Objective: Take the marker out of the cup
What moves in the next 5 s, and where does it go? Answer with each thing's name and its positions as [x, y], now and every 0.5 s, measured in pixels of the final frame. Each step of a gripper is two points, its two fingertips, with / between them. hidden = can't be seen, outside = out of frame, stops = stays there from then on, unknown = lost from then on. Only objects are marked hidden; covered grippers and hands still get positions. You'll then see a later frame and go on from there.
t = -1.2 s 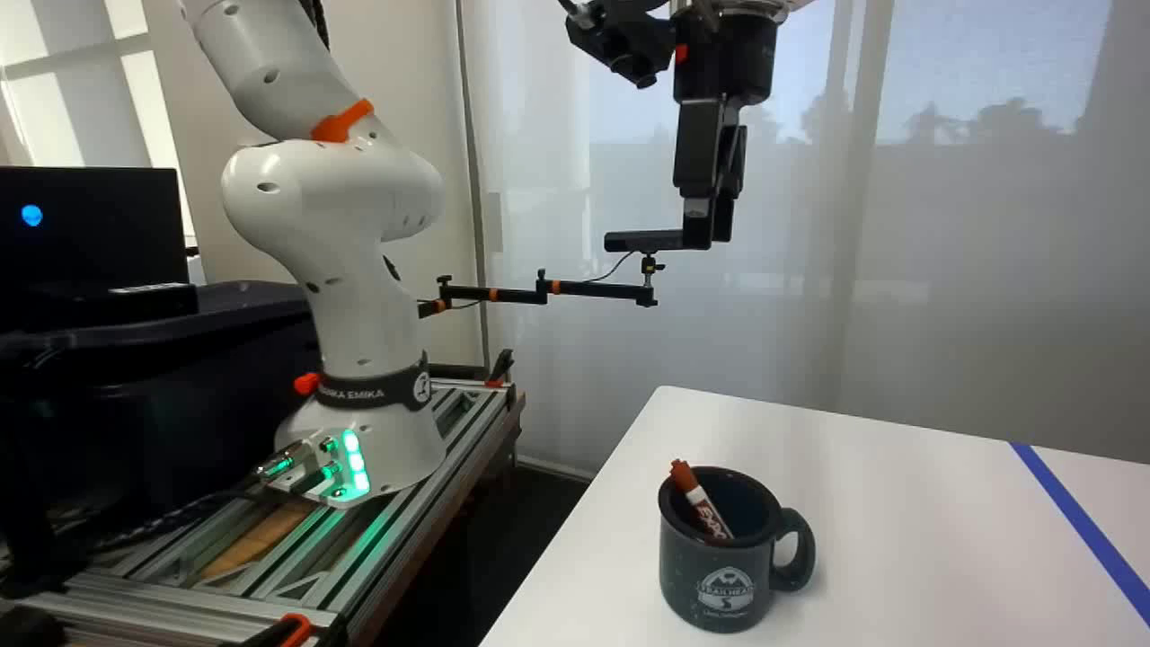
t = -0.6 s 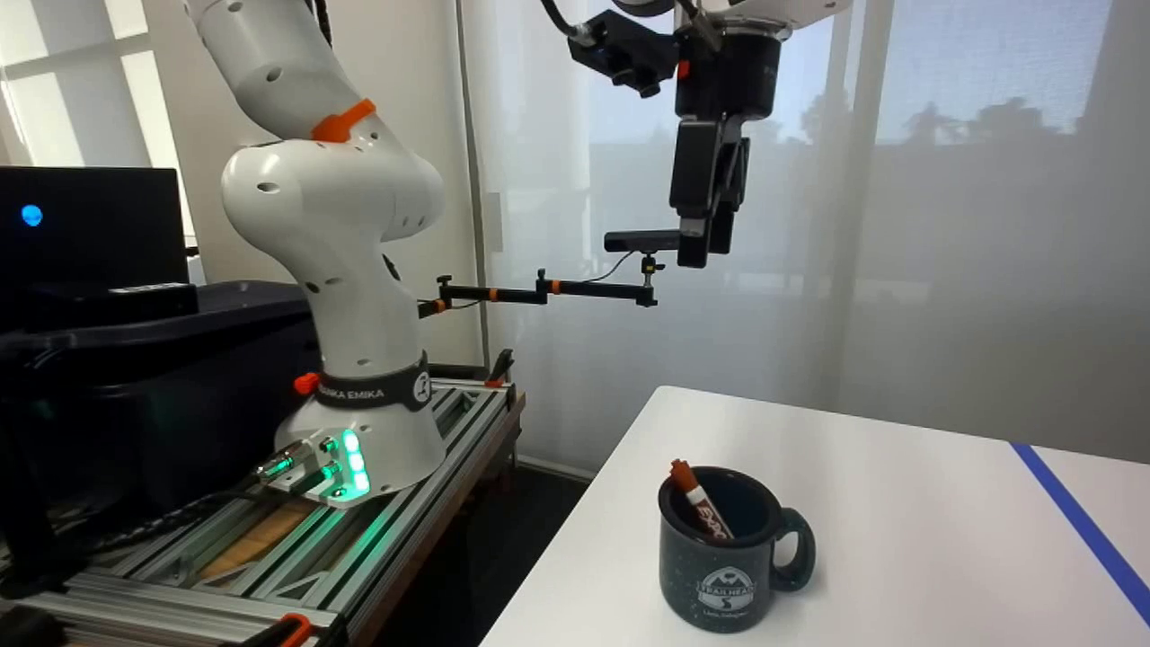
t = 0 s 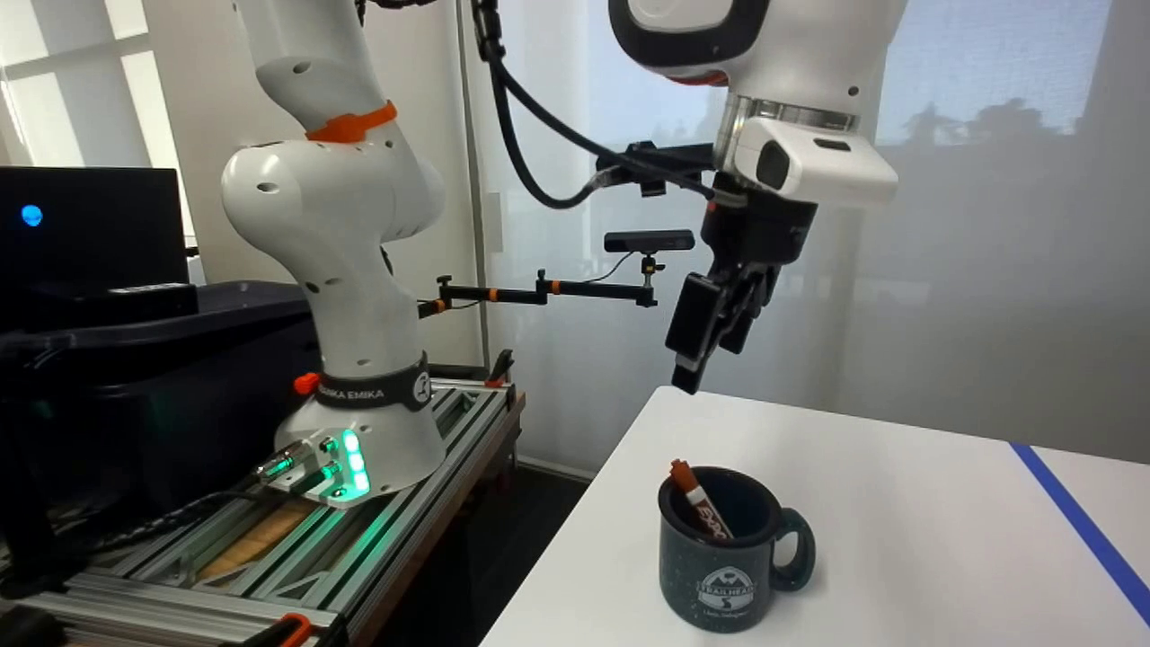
red Expo marker: [713, 521] [713, 521] [713, 521] [713, 521] [713, 521] [713, 521] [713, 521] [713, 522] [710, 521] [730, 512] [800, 507]
gripper: [684, 390]/[726, 354] [707, 451]/[752, 409] [692, 442]/[747, 411] [711, 471]/[766, 431] [708, 477]/[763, 437] [694, 500]/[740, 460] [697, 502]/[713, 486] [685, 516]/[704, 496] [681, 522]/[691, 510] [660, 479]/[669, 467] [685, 425]/[695, 413]

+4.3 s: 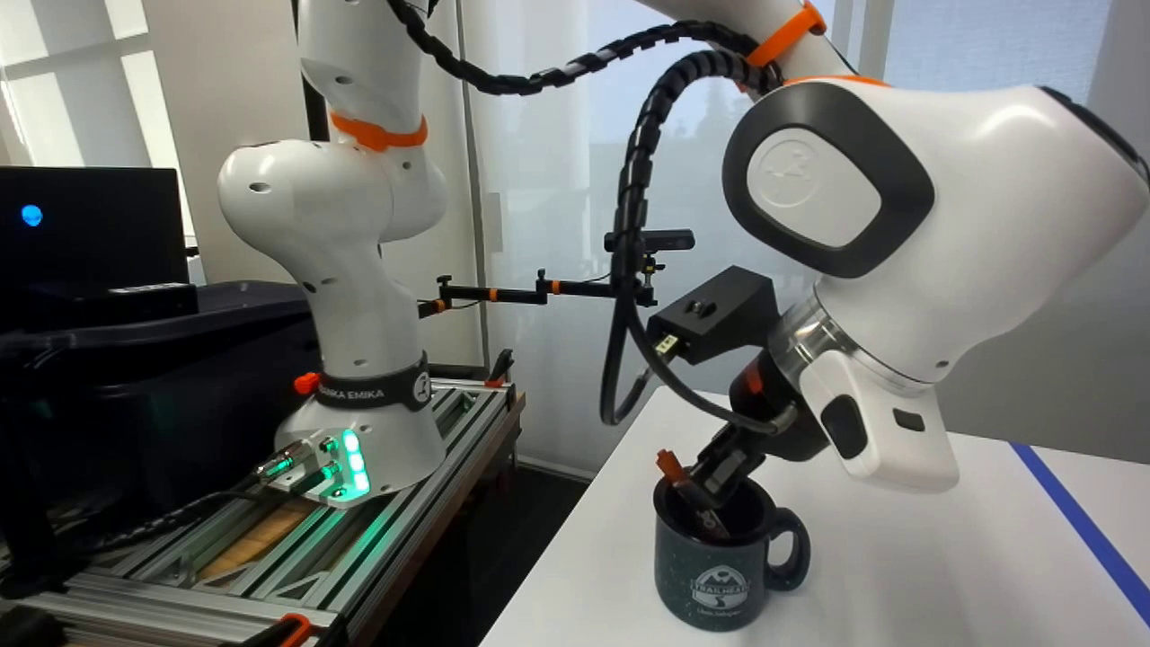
red Expo marker: [706, 514] [777, 509] [847, 504] [886, 564] [900, 642] [903, 645] [914, 645] [929, 638] [938, 608] [942, 599] [945, 591]
gripper: [673, 506]/[682, 494] [660, 433]/[670, 422] [776, 457]/[784, 443] [862, 573]/[871, 554] outside/[856, 640] outside outside outside/[869, 593] [846, 579]/[847, 498] [821, 496]/[811, 435] [809, 442]/[796, 391]

